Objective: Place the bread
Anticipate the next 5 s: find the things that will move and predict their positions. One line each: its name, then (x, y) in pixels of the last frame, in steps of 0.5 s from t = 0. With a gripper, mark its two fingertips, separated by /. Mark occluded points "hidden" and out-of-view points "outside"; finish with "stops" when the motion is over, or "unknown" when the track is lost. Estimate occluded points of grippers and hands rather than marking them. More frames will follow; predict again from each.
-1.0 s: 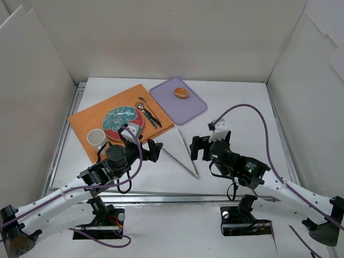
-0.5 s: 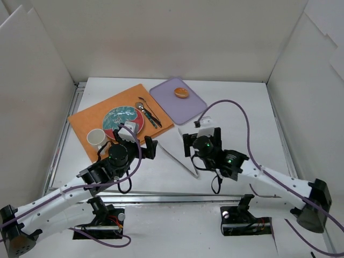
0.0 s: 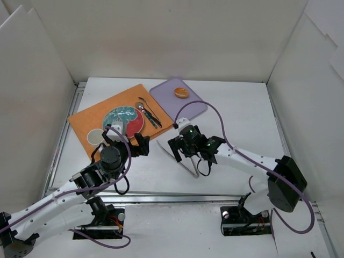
metal tongs: (180, 154) (180, 154) (180, 154) (180, 154) (180, 154) (180, 150) (179, 136) (182, 122) (188, 99) stops
right gripper: (179, 161)/(190, 156) (176, 168)/(188, 161) (177, 167)/(189, 161) (179, 167)/(190, 161) (179, 167)/(188, 162) (180, 161)/(187, 157) (178, 146)/(186, 142) (181, 132)/(189, 129) (188, 104)/(195, 102) (190, 102)/(197, 99) (189, 104)/(195, 102)

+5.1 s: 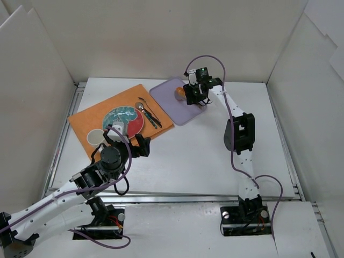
round bread bun: (182, 92) (180, 89) (140, 94) (125, 118) stops
metal tongs: (189, 99) (188, 97) (153, 104) (139, 126) (139, 126) (144, 126) (167, 141) (184, 162) (180, 160) (180, 154) (180, 154)
left gripper: (137, 134)/(150, 138) (136, 134)/(149, 138) (111, 138)/(129, 137) (105, 138)/(123, 135) (105, 138)/(123, 135) (107, 138)/(125, 136) (109, 138)/(127, 136) (108, 140)/(127, 137) (108, 140)/(127, 137) (108, 140)/(127, 137) (114, 140)/(132, 138)
right gripper: (189, 104)/(195, 102) (189, 103)/(194, 101) (157, 113)/(162, 110) (141, 135)/(146, 131) (140, 136)/(147, 131) (146, 138)/(153, 133) (170, 154)/(177, 150) (185, 176)/(192, 172) (179, 175)/(188, 170) (178, 169)/(189, 162) (185, 160)/(198, 157)

